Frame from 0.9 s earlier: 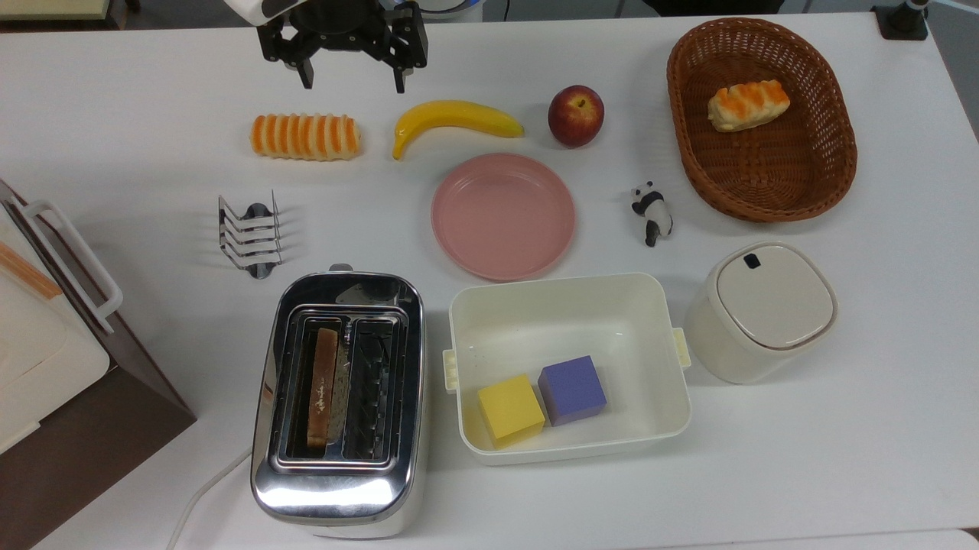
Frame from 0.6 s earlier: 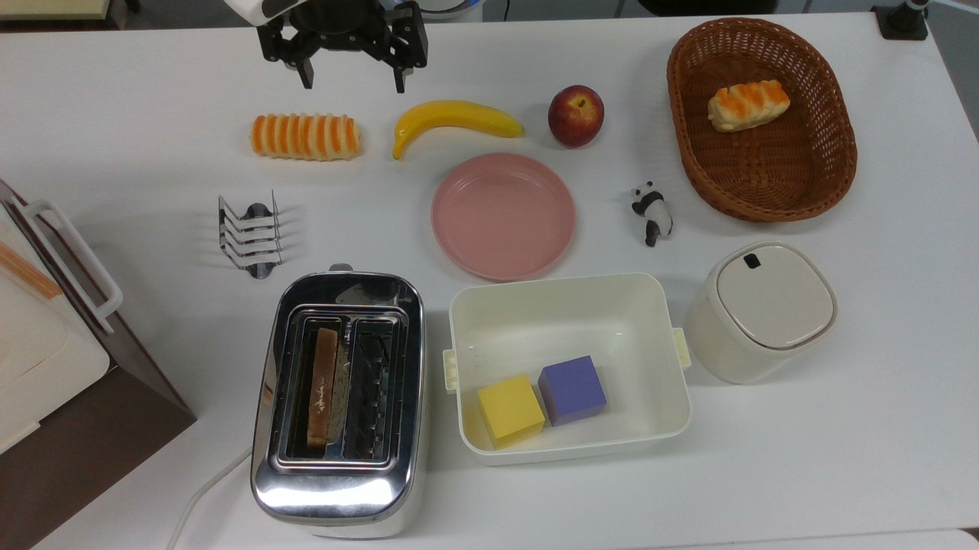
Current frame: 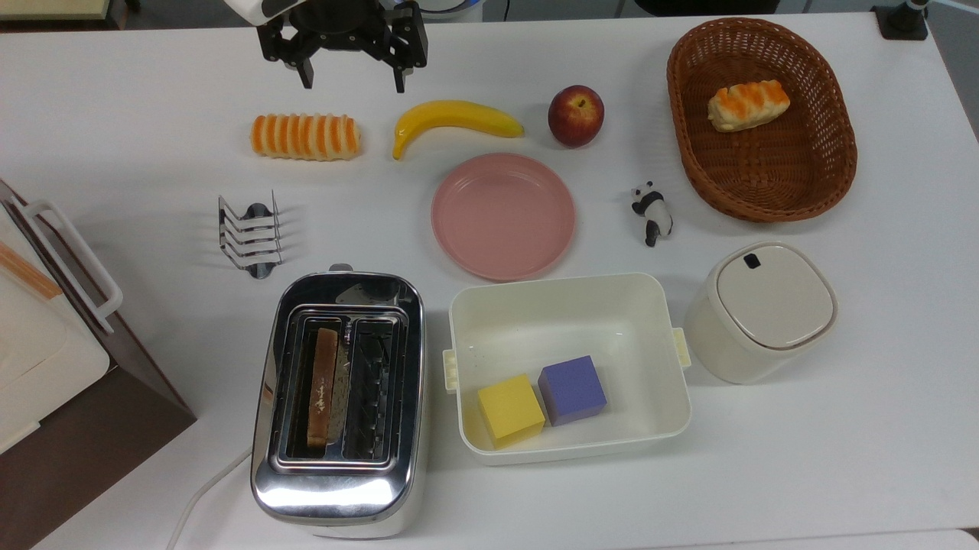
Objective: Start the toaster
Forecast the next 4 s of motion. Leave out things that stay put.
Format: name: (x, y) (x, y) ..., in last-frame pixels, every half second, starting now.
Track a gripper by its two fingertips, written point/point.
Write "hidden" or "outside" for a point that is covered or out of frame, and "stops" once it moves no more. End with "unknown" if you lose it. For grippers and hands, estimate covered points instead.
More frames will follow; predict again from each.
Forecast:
gripper: (315, 84)/(398, 88) (313, 85)/(397, 87) (301, 120)/(389, 122) (290, 157)/(355, 159) (335, 226)/(336, 226) (349, 273)/(350, 273) (354, 289)/(355, 289) (342, 265)/(343, 265) (343, 189)/(371, 187)

